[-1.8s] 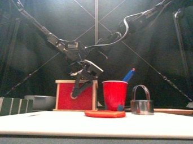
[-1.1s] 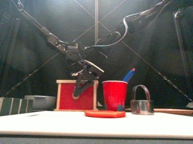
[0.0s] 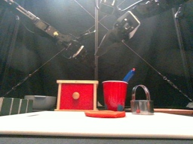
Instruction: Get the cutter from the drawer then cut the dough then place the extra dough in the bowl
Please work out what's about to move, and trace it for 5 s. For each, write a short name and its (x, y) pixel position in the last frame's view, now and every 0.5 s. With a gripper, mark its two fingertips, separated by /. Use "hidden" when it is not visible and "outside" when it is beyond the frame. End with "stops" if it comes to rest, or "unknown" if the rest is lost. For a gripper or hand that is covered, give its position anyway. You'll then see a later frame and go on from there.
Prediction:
round metal cutter with handle: (142, 102) (142, 102) (142, 102) (142, 102) (142, 102) (140, 102) (141, 102) (126, 96) (111, 91) (107, 93) (106, 96)
robot's left gripper: (94, 65)/(97, 65) (91, 45)/(94, 43) (85, 46)/(85, 41) (82, 47)/(82, 42) (82, 52)/(82, 47) (82, 57)/(82, 53) (80, 60)/(81, 56) (80, 61)/(81, 57) (77, 65)/(78, 61) (76, 67)/(76, 63) (75, 68)/(76, 64)
robot's right gripper: (96, 51)/(95, 51) (122, 55)/(121, 56) (134, 61)/(131, 63) (141, 66)/(134, 70) (145, 76)/(136, 78) (139, 88)/(129, 87) (136, 86)/(131, 86) (120, 69)/(117, 71) (103, 68)/(101, 70) (101, 74)/(99, 75) (98, 77)/(96, 78)

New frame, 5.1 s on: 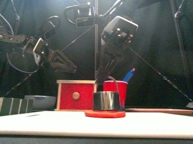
robot's left gripper: (75, 68)/(76, 65) (74, 69)/(75, 66) (74, 71)/(75, 68) (74, 73)/(75, 70) (74, 73)/(75, 70) (74, 73)/(75, 70) (75, 69)/(76, 65) (78, 62)/(78, 57) (84, 70)/(84, 65) (91, 72)/(93, 65) (95, 79)/(99, 73)
robot's right gripper: (97, 77)/(96, 77) (95, 76)/(94, 77) (98, 75)/(97, 75) (96, 76)/(95, 76) (95, 77)/(94, 77) (94, 76)/(91, 77) (105, 40)/(98, 49) (132, 48)/(122, 58) (133, 62)/(124, 69) (127, 66)/(119, 72) (115, 73)/(108, 79)

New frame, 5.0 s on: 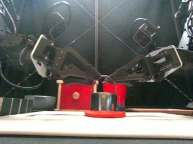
round metal cutter with handle: (104, 97) (104, 97) (103, 96) (103, 97) (102, 98) (102, 99) (101, 100) (101, 100) (100, 101) (98, 100) (97, 100)
flat red dough: (105, 114) (105, 114) (105, 114) (105, 114) (104, 114) (104, 114) (104, 114) (104, 114) (103, 114) (101, 114) (99, 114)
robot's left gripper: (95, 79)/(99, 73) (98, 79)/(102, 74) (103, 83)/(107, 79) (100, 86)/(104, 84) (97, 92)/(99, 91) (96, 97)/(97, 97) (92, 110)/(93, 111) (89, 113)/(90, 114) (90, 103)/(91, 102) (98, 90)/(99, 87) (95, 79)/(94, 74)
robot's right gripper: (115, 73)/(108, 79) (115, 80)/(108, 84) (112, 82)/(107, 87) (114, 80)/(109, 84) (113, 88)/(110, 90) (119, 102)/(117, 103) (122, 109)/(120, 110) (119, 108)/(117, 109) (114, 106)/(113, 107) (112, 106)/(111, 107) (112, 106)/(110, 107)

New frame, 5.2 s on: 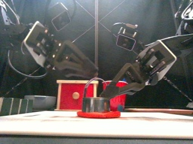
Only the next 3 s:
round metal cutter with handle: (96, 100) (108, 98) (117, 97) (113, 96) (107, 99) (106, 100) (106, 100)
flat red dough: (99, 114) (114, 110) (125, 107) (118, 109) (110, 112) (108, 113) (108, 113)
robot's left gripper: (96, 71)/(95, 65) (88, 54)/(87, 46) (88, 68)/(87, 64) (89, 68)/(89, 63) (90, 67)/(90, 63) (86, 90)/(86, 92) (90, 97)/(89, 99)
robot's right gripper: (112, 105)/(111, 106) (113, 94)/(112, 95) (121, 89)/(119, 91) (118, 85)/(115, 88) (122, 86)/(117, 92) (128, 73)/(125, 83) (116, 71)/(117, 82)

